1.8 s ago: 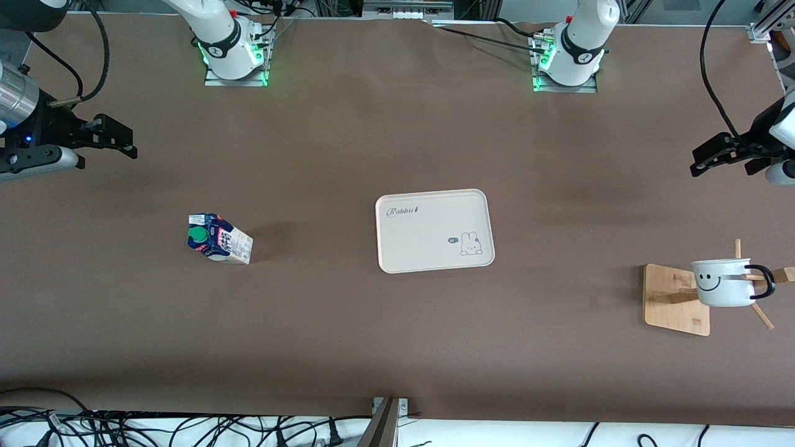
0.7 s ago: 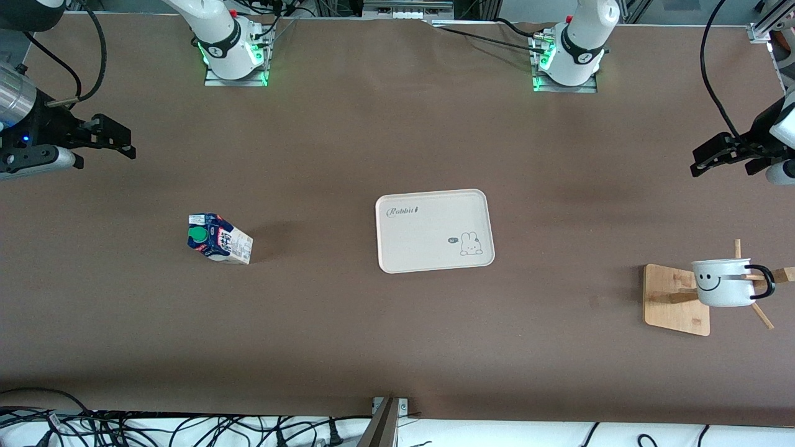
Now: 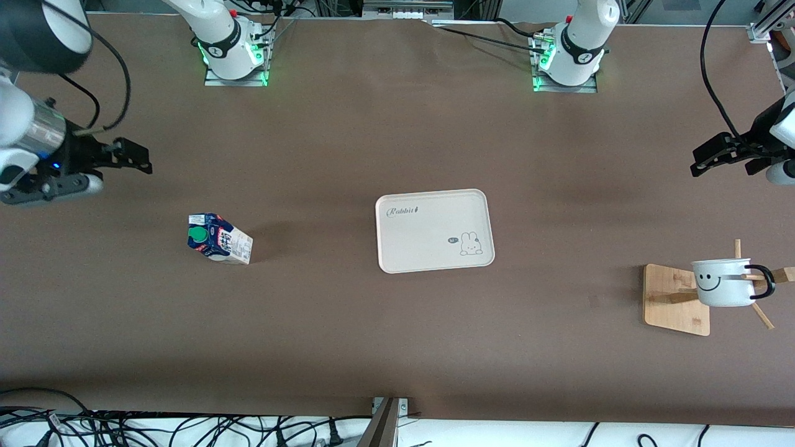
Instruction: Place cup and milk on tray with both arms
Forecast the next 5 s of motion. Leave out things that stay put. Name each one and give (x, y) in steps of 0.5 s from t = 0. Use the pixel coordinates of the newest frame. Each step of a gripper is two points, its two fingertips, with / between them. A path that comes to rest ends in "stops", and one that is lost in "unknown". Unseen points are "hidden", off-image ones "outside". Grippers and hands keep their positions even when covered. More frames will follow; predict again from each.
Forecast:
blue and white milk carton: (220, 238) (220, 238) (220, 238) (220, 238) (220, 238) (220, 238) (221, 240) (234, 240) (285, 230) (361, 214) (382, 214)
robot's right gripper: (104, 179)/(149, 171) (124, 204)/(166, 197) (184, 239)/(222, 234) (177, 242)/(214, 239) (182, 237)/(217, 236) (186, 236)/(217, 235) (193, 236)/(214, 235) (201, 236)/(222, 235) (274, 217)/(295, 218) (351, 198)/(373, 199) (380, 199)/(401, 198)

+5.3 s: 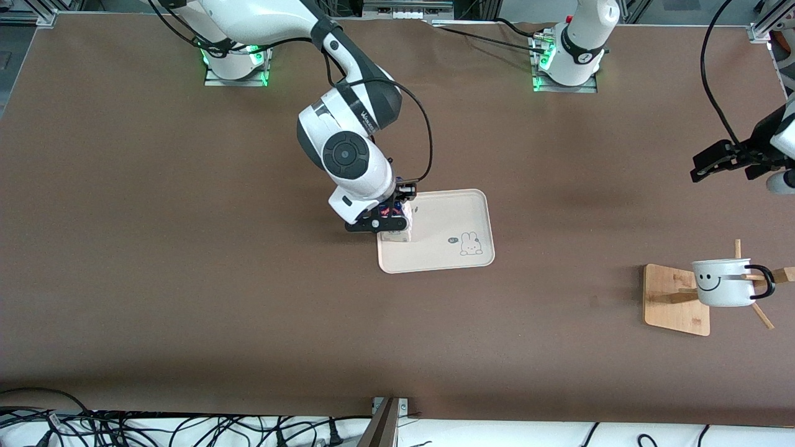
white smiley mug: (727, 282) (727, 282) (727, 282) (727, 282) (727, 282) (727, 282) (726, 281) (725, 281) (722, 280) (706, 278) (689, 277)
robot's left gripper: (696, 176)/(750, 171) (690, 199)/(742, 193) (700, 222)/(744, 200) (715, 268)/(749, 242) (720, 268)/(736, 241) (721, 278)/(722, 251) (718, 280)/(719, 261) (718, 276)/(718, 269) (717, 275)/(717, 273) (700, 277)/(701, 275) (664, 276)/(666, 275)
robot's right gripper: (380, 201)/(401, 201) (379, 209)/(405, 209) (375, 216)/(412, 216) (272, 238)/(312, 245) (159, 207)/(202, 212) (98, 143)/(144, 147) (79, 142)/(126, 142) (72, 144)/(120, 144) (66, 149)/(118, 149) (68, 150)/(120, 150) (61, 150)/(110, 151)

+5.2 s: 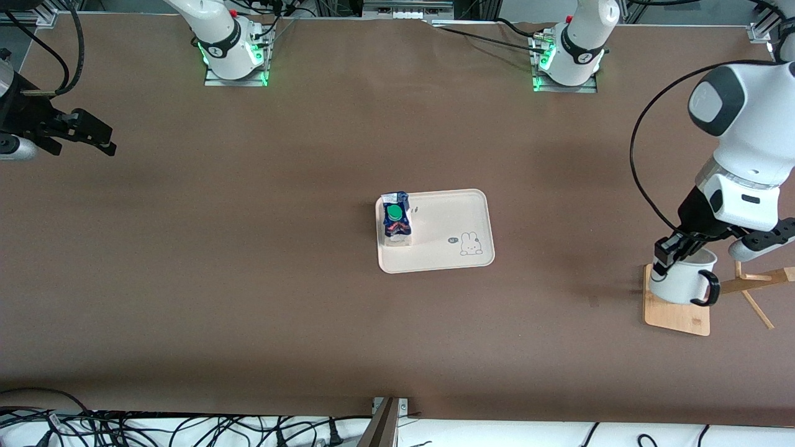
white smiley mug: (683, 277) (627, 248) (571, 218) (516, 198) hidden hidden hidden (462, 211) stops
robot's left gripper: (660, 267)/(662, 266) (628, 209)/(631, 208) (561, 176)/(564, 175) (498, 190)/(501, 189) (451, 206)/(453, 205) (449, 203)/(452, 203) (446, 208)/(461, 202) (453, 208)/(486, 196) (552, 201)/(595, 194) (632, 192)/(685, 196) (677, 180)/(734, 185)

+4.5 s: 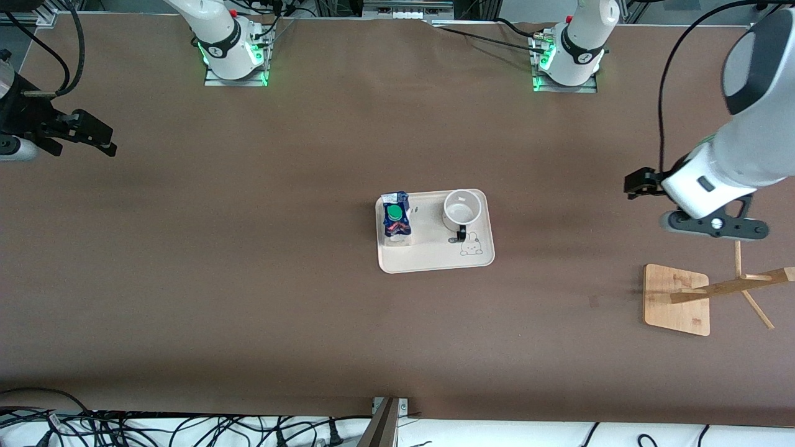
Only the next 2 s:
robot's left gripper: (632, 192)/(685, 196) (677, 180)/(733, 185) (691, 155)/(748, 162) (684, 155)/(740, 161) (683, 156)/(738, 162)

